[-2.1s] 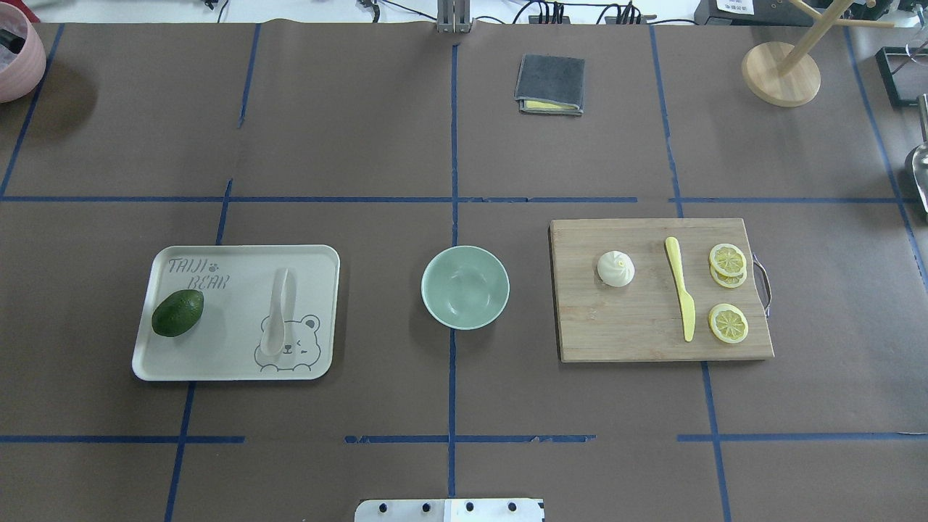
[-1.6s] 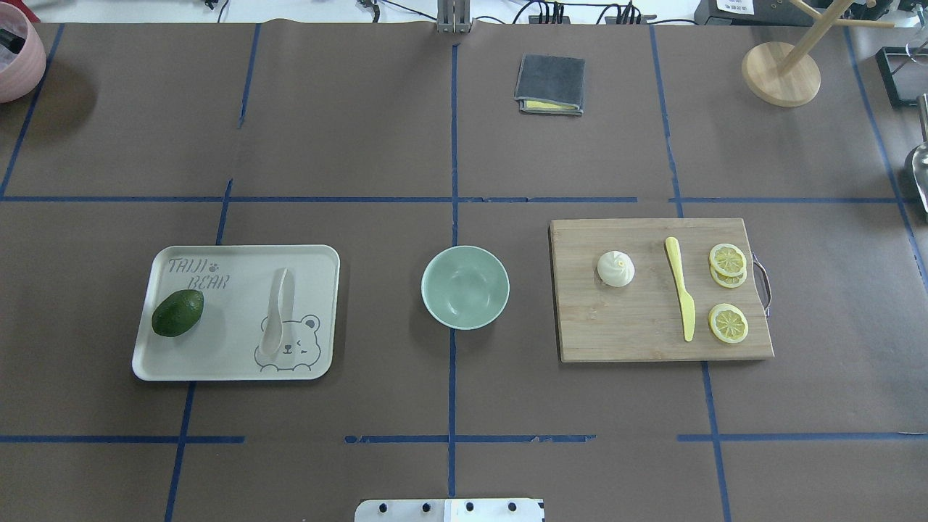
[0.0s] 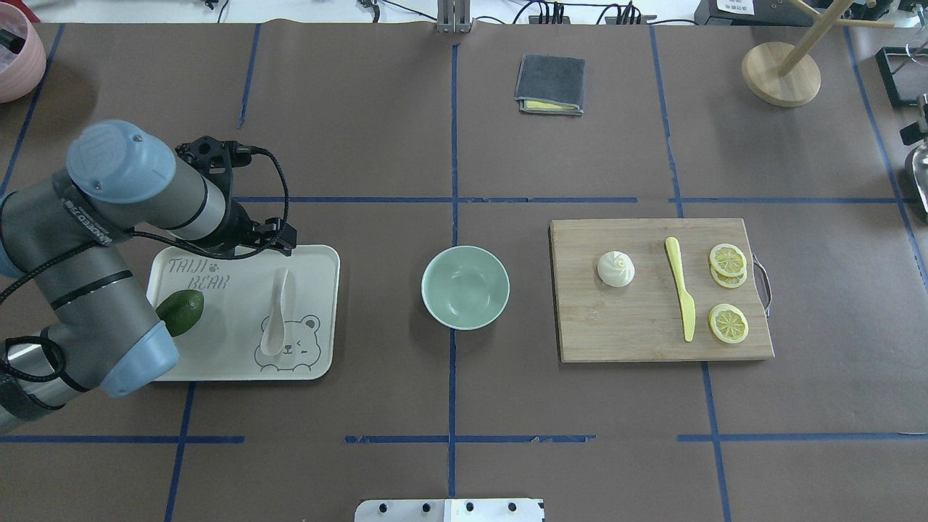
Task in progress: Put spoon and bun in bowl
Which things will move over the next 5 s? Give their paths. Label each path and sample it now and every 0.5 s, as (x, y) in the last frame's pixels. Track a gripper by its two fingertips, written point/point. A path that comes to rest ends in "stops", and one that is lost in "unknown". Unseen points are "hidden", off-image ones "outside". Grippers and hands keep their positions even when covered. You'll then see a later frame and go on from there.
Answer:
white soup spoon: (276, 315) (276, 315) (276, 315) (276, 315) (280, 306) (294, 278) (328, 254) (387, 240) (394, 245) (400, 249) (408, 255)
robot's left gripper: (233, 250)/(285, 248) (250, 276)/(298, 275) (259, 289)/(299, 288) (264, 294)/(294, 293) (273, 295)/(286, 294) (273, 276)/(284, 276) (323, 211)/(334, 208) (374, 209)/(383, 204) (383, 219)/(392, 213) (384, 221)/(394, 216) (392, 224)/(401, 219)
robot's right gripper: (905, 138)/outside (823, 133)/(878, 143) (768, 145)/(823, 158) (747, 151)/(803, 165) (733, 151)/(789, 166) (694, 167)/(751, 181) (614, 222)/(669, 231) (597, 251)/(650, 256) (598, 257)/(650, 263) (594, 263)/(638, 267) (604, 265)/(615, 267)

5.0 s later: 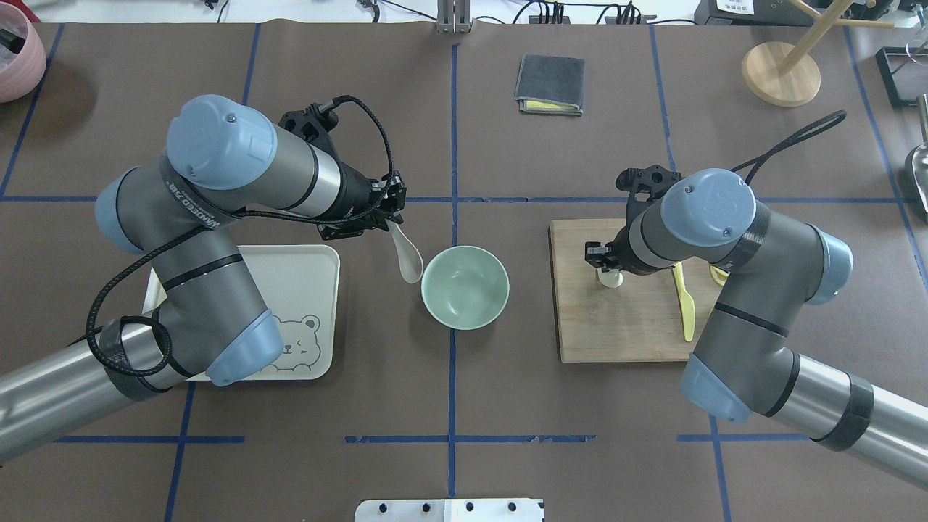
white soup spoon: (406, 254) (426, 265) (447, 276) (460, 279) stops
white round bun: (612, 271) (607, 252) (603, 233) (586, 221) (538, 227) (482, 254) (466, 273) (479, 274) stops
robot's left gripper: (390, 224)/(399, 219) (417, 236)/(426, 231) (426, 242)/(434, 237) (415, 242)/(444, 224) (346, 212)/(399, 195) (261, 166)/(319, 163) (222, 139)/(282, 140) (185, 120)/(245, 126) (144, 110)/(204, 123) (100, 105)/(161, 121) outside/(54, 120)
robot's right gripper: (603, 266)/(617, 267) (600, 249)/(610, 250) (597, 224)/(603, 225) (589, 214)/(595, 215) (536, 219)/(542, 220) (479, 245)/(485, 246) (460, 264)/(471, 265) (440, 261)/(485, 266) (432, 258)/(488, 266) (433, 256)/(489, 264) (469, 218)/(526, 230)

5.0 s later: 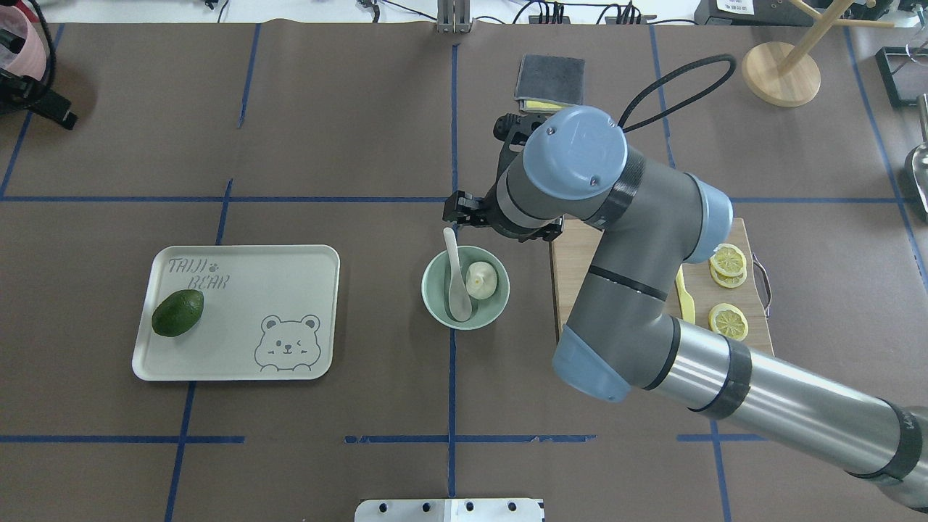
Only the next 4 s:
robot's left gripper: (7, 102)/(66, 122) outside outside outside outside outside outside outside outside
robot's right gripper: (463, 223)/(520, 234) (588, 174)/(647, 183) (805, 161)/(861, 157) outside outside outside outside stops

